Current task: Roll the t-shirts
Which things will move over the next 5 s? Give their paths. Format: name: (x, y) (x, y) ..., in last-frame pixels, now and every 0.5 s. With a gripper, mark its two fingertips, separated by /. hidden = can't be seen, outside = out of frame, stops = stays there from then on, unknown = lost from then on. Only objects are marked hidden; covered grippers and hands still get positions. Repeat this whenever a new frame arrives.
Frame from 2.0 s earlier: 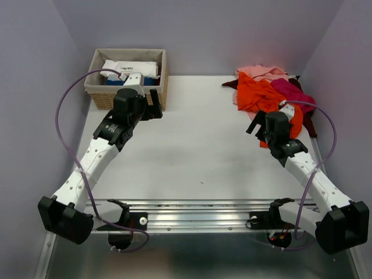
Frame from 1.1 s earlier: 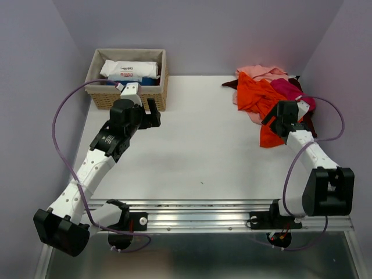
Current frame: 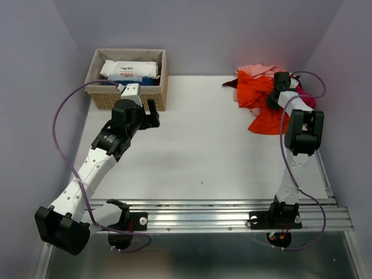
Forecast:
orange t-shirt: (265, 104) (266, 100) (269, 105) (269, 105) (269, 105) (269, 105) (268, 105) (236, 102) (212, 125) (210, 127) (199, 133)
robot's left gripper: (138, 115)/(158, 114) (139, 117)/(159, 116) (138, 116)/(158, 115) (138, 116)/(158, 115) (138, 116)/(158, 115) (137, 115)/(157, 114) (137, 115)/(157, 114) (136, 115)/(156, 113) (134, 116)/(154, 112) (171, 136)/(188, 136) (181, 155)/(182, 155)
robot's right gripper: (271, 105)/(272, 106) (273, 88)/(282, 94) (275, 85)/(284, 93) (277, 87)/(277, 87) (247, 75)/(249, 76) (263, 95)/(277, 104) (271, 101)/(271, 101) (229, 91)/(229, 91) (194, 124)/(208, 124) (241, 106)/(254, 113) (241, 112)/(241, 112)

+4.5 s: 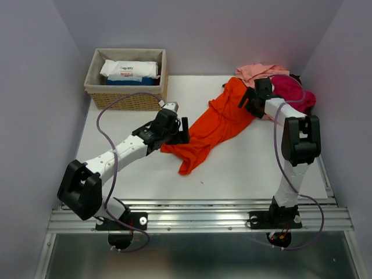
orange t-shirt: (210, 127) (198, 133) (185, 139) (180, 142) stops
robot's left gripper: (171, 138)/(189, 138) (181, 154)/(181, 154) (147, 126)/(147, 126) stops
robot's right gripper: (240, 107)/(253, 114) (240, 113)/(240, 113) (207, 126)/(217, 128) (244, 115)/(248, 116) (251, 108)/(251, 108) (261, 97)/(262, 98) (259, 94)/(266, 97) (262, 98)/(269, 103) (263, 111)/(270, 116) (268, 101)/(276, 107) (239, 118)/(253, 127)

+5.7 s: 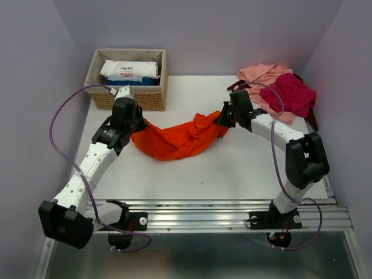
orange t-shirt: (179, 138) (194, 115) (208, 125) (209, 143) (211, 145) (211, 145) (211, 145) (211, 145) (211, 145) (213, 143) (216, 139)
robot's left gripper: (144, 120)/(144, 120) (122, 69)/(122, 69) (134, 87)/(134, 87) (140, 109)/(152, 105) (174, 158)/(185, 157) (186, 186)/(194, 187) (164, 146)/(164, 146) (168, 161)/(168, 161) (183, 187)/(196, 191) (186, 179)/(186, 179) (165, 145)/(165, 145)
robot's right gripper: (216, 122)/(216, 122) (259, 67)/(259, 67) (272, 94)/(272, 94) (243, 110)/(256, 113) (244, 141)/(256, 146) (246, 140)/(259, 148) (244, 141)/(257, 148) (243, 144)/(257, 151) (242, 145)/(256, 152) (243, 147)/(258, 155) (244, 151)/(259, 159)

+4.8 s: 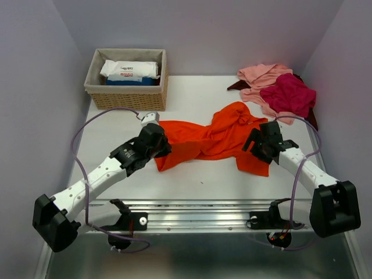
orange t-shirt: (216, 139) (215, 139) (211, 138) (211, 137) (196, 122) (202, 126) (202, 127) (202, 127) (202, 127) (202, 128) (213, 126)
robot's left gripper: (171, 147)/(171, 147) (160, 143)/(160, 143) (147, 132)/(147, 132) (149, 125)/(149, 125) (145, 99)/(145, 99) (143, 112)/(154, 108) (136, 120)/(144, 117) (146, 133)/(152, 130) (148, 130)/(153, 127) (151, 127)/(151, 127) (143, 112)/(143, 112)
robot's right gripper: (244, 149)/(258, 157) (254, 154)/(267, 165) (254, 157)/(266, 169) (252, 163)/(257, 168) (260, 117)/(260, 117) (258, 132)/(258, 132) (257, 134)/(257, 134) (257, 135)/(257, 135) (256, 136)/(256, 136) (256, 140)/(256, 140) (262, 140)/(262, 140)

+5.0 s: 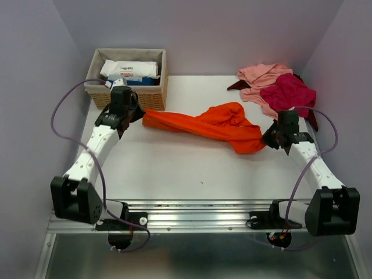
orange t-shirt: (213, 126) (210, 146) (210, 146) (210, 145) (210, 141) (203, 106) (201, 106) (201, 116) (195, 126) (199, 89) (199, 99)
robot's left gripper: (143, 112)/(143, 112) (143, 157)/(143, 157) (142, 157)/(142, 157) (141, 156)/(141, 156) (140, 150)/(140, 150) (126, 82)/(126, 82) (98, 53)/(98, 53) (99, 60)/(99, 60) (128, 83)/(128, 83) (111, 36)/(111, 36) (77, 26)/(77, 26)
robot's right gripper: (262, 140)/(262, 140) (264, 160)/(270, 167) (257, 172)/(265, 181) (251, 177)/(259, 186) (258, 164)/(258, 164) (300, 69)/(300, 69) (326, 49)/(326, 49) (334, 46)/(334, 46) (276, 79)/(276, 79) (304, 53)/(304, 53) (362, 79)/(362, 79)

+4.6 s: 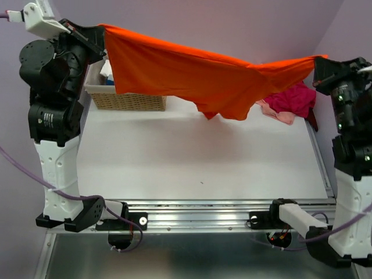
orange t-shirt: (201, 76) (199, 108) (201, 139) (216, 160) (220, 158) (220, 156) (219, 154) (218, 154) (218, 154) (218, 156) (219, 158)
robot's left gripper: (101, 26)/(101, 26) (66, 27)/(66, 27) (113, 35)/(113, 35) (170, 92)/(170, 92) (182, 87)/(182, 87) (184, 85)/(184, 85) (183, 84)/(183, 84) (183, 85)/(183, 85) (181, 83)/(181, 83) (182, 84)/(182, 84) (177, 87)/(189, 88)
robot's right gripper: (320, 55)/(320, 55) outside (362, 100)/(362, 100) (296, 131)/(296, 131) (293, 136)/(293, 136) (294, 130)/(294, 130) (289, 122)/(289, 122) (289, 124)/(289, 124) (288, 127)/(288, 127) (286, 130)/(286, 130) (279, 130)/(290, 140)

